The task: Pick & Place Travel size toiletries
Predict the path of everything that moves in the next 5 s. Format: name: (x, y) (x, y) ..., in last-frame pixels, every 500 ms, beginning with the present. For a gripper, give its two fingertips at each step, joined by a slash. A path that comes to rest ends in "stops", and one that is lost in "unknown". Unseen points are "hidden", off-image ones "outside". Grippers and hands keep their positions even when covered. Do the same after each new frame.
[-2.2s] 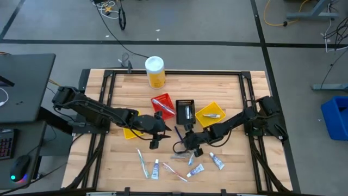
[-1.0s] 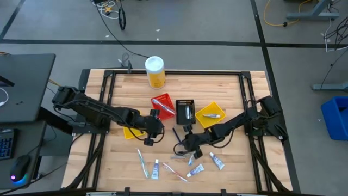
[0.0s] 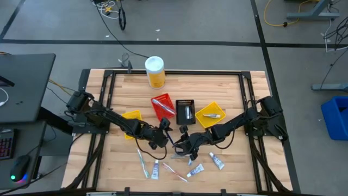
robot's right gripper: (176, 146)/(175, 144) (176, 146)/(175, 143) (176, 146)/(175, 143) (176, 146)/(175, 142) (178, 143)/(176, 136) (179, 139)/(178, 131) (180, 137)/(181, 132) (178, 134)/(178, 134) (179, 133)/(179, 133) (179, 136)/(179, 136) (179, 136)/(179, 136)

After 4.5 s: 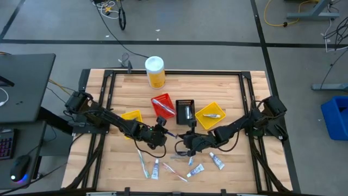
robot's left gripper: (168, 130)/(167, 131) (168, 130)/(168, 131) (168, 130)/(167, 131) (168, 131)/(168, 132) (169, 131)/(169, 131) (169, 130)/(169, 131) (167, 127)/(166, 128) (136, 126)/(135, 127) (128, 123)/(127, 124) (132, 122)/(131, 123) (136, 117)/(134, 121)
robot's right gripper: (179, 136)/(179, 136) (179, 136)/(179, 136) (180, 135)/(180, 135) (178, 134)/(178, 134) (178, 135)/(178, 135) (178, 134)/(178, 134) (186, 126)/(186, 126) (192, 126)/(192, 126) stops

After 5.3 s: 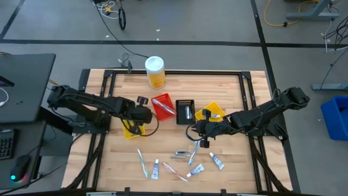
green and white toothbrush: (143, 163) (143, 163) (143, 163) (143, 163) (143, 163) (144, 165) (148, 157) (155, 134) (162, 111) (165, 106) (166, 106)
small toothpaste tube: (156, 170) (156, 170) (156, 170) (156, 170) (156, 170) (161, 166) (164, 164) stops
robot's left gripper: (147, 114)/(146, 118) (154, 116)/(154, 120) (159, 145)/(157, 149) (150, 156)/(146, 162) (144, 159)/(140, 164) (143, 161)/(143, 161) (148, 159)/(148, 159) (162, 123)/(162, 124) (163, 108)/(163, 108) stops

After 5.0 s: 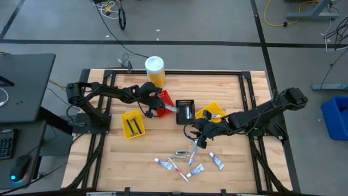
robot's left gripper: (164, 106)/(164, 107) (167, 103)/(166, 107) (167, 103)/(166, 107) (165, 105)/(164, 108) (167, 137)/(166, 139) (172, 152)/(171, 154) (172, 155)/(171, 158) (172, 155)/(171, 158) (172, 155)/(171, 158) (166, 150)/(165, 152) (158, 136)/(157, 138)
robot's right gripper: (191, 132)/(192, 126) (191, 132)/(192, 126) (191, 133)/(192, 128) (190, 133)/(191, 127) (189, 135)/(190, 129) (184, 152)/(184, 144) (181, 159)/(181, 152) (181, 160)/(180, 154) (179, 161)/(178, 154) (180, 162)/(179, 156) (181, 162)/(180, 156)

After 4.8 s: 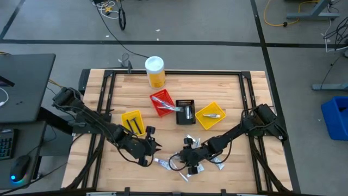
silver nail clipper: (177, 157) (176, 156) (177, 138) (178, 119) (181, 111) (182, 110) stops
robot's left gripper: (162, 146)/(161, 148) (157, 131)/(157, 133) stops
robot's right gripper: (180, 162)/(180, 156) (181, 158)/(181, 154) (181, 156)/(181, 155) (184, 119)/(185, 118) (189, 112)/(190, 110) (185, 117)/(187, 112) (187, 142)/(187, 136) (191, 153)/(191, 146) (212, 158)/(213, 151) (212, 161)/(216, 154) (212, 160)/(217, 154)

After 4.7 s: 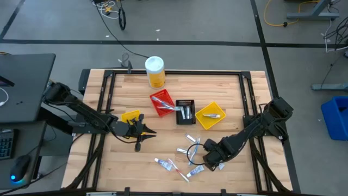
small toothpaste tube: (217, 161) (217, 161) (218, 160) (213, 154) hidden hidden hidden hidden (207, 121) stops
robot's left gripper: (157, 134)/(156, 136) (156, 134)/(156, 136) (157, 134)/(156, 136) (157, 133)/(156, 136) (157, 132)/(157, 135) (157, 133)/(156, 135) (157, 129)/(157, 131) (157, 131)/(157, 133) (157, 137)/(157, 139) (159, 143)/(158, 145) (161, 149)/(160, 151)
robot's right gripper: (212, 160)/(217, 153) (213, 159)/(217, 154) (214, 157)/(216, 154) (209, 151)/(211, 149) (202, 118)/(203, 115) (207, 118)/(207, 115) (203, 118)/(204, 112) (191, 132)/(190, 124) (192, 157)/(190, 149) (195, 164)/(192, 157) (193, 162)/(191, 155)

